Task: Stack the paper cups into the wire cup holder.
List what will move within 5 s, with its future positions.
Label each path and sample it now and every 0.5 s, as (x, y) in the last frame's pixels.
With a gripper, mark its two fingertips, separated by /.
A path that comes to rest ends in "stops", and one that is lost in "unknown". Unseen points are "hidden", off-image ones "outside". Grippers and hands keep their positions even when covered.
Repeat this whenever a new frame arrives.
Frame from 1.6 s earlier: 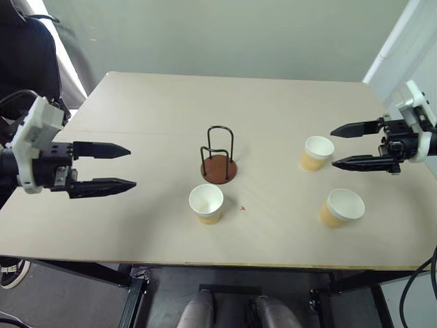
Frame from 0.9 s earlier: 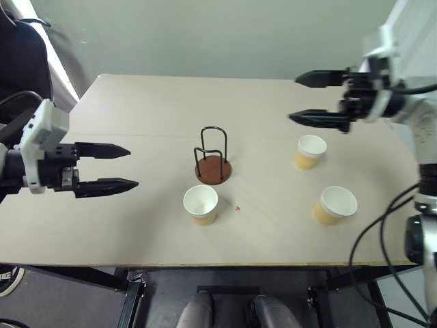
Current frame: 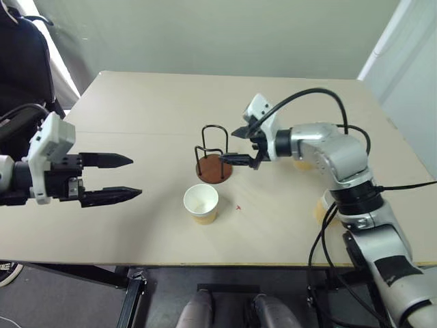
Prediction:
wire cup holder with wooden base: (214, 159) (219, 161) (224, 163) (231, 174) (240, 198) (239, 200) stops
yellow paper cup: (336, 204) (337, 205) (338, 206) (335, 205) (335, 205) (335, 205) (337, 206) (336, 207) (334, 206) (323, 198) (291, 170)
left gripper: (133, 161)/(142, 191) (133, 161)/(142, 191) (132, 160)/(141, 190) (135, 160)/(144, 190) (138, 162)/(145, 192) (137, 160)/(145, 191) (135, 146)/(143, 178) (144, 152)/(148, 182) (150, 156)/(153, 186) stops
right gripper: (231, 134)/(218, 158) (231, 143)/(223, 159) (231, 151)/(227, 160) (237, 168)/(236, 173) (247, 192)/(247, 199) (247, 187)/(250, 204) (266, 126)/(270, 165) (300, 168)/(303, 204) (327, 204)/(329, 232) (323, 203)/(321, 209) (303, 168)/(299, 177)

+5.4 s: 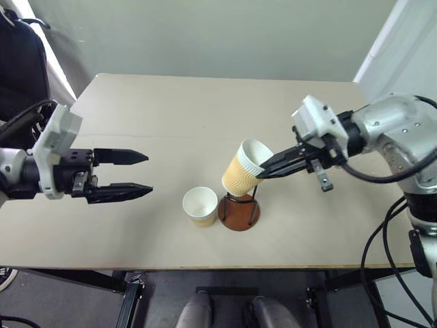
wire cup holder with wooden base: (238, 202) (238, 202) (238, 202) (243, 203) (241, 202) (241, 202) (243, 202) stops
yellow paper cup: (247, 167) (251, 177) (240, 194) (244, 195) (242, 194) (242, 194) (245, 193) stops
yellow paper cup: (199, 206) (199, 206) (199, 206) (204, 206) (202, 206) (200, 207) (201, 139) (251, 141) (251, 160) (246, 172) (249, 188)
left gripper: (149, 159)/(153, 189) (145, 161)/(152, 191) (156, 166)/(157, 203) (191, 197)/(180, 235) (197, 208)/(183, 241) (197, 216)/(196, 221) (197, 142)/(199, 150) (244, 143)/(247, 154) (246, 163)/(247, 173) (241, 174)/(240, 184) (233, 149)/(218, 181)
right gripper: (259, 167)/(255, 177) (259, 180)/(256, 188) (249, 165)/(261, 205) (309, 129)/(321, 175) (307, 140)/(315, 183) (307, 139)/(315, 182) (315, 133)/(322, 178) (313, 139)/(319, 182) (317, 140)/(321, 184) (315, 145)/(319, 189) (322, 136)/(319, 175)

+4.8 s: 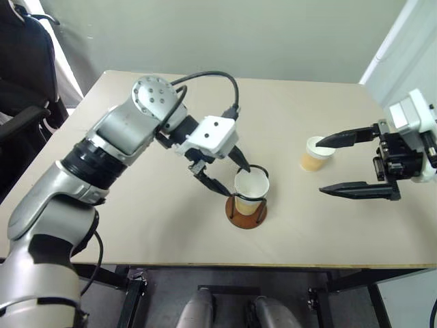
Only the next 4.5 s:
wire cup holder with wooden base: (247, 201) (242, 200) stops
yellow paper cup: (249, 193) (243, 193) stops
yellow paper cup: (251, 189) (244, 188) stops
yellow paper cup: (317, 154) (311, 152) (312, 152) (305, 152) (287, 151) (270, 151) (252, 159) (244, 170) (244, 177) (243, 183)
left gripper: (250, 171)/(231, 196) (207, 117)/(199, 157) (181, 137)/(181, 173) (169, 145)/(174, 181) (168, 145)/(173, 181) (166, 145)/(172, 181) (166, 148)/(171, 183) (166, 149)/(171, 184) (165, 148)/(170, 183) (158, 146)/(165, 181)
right gripper: (315, 145)/(319, 189) (332, 123)/(320, 154) (320, 137)/(309, 161) (309, 146)/(298, 167) (297, 147)/(283, 166) (284, 148)/(268, 166) (264, 156)/(249, 173) (255, 162)/(244, 181) (264, 140)/(260, 168) (303, 111)/(299, 145)

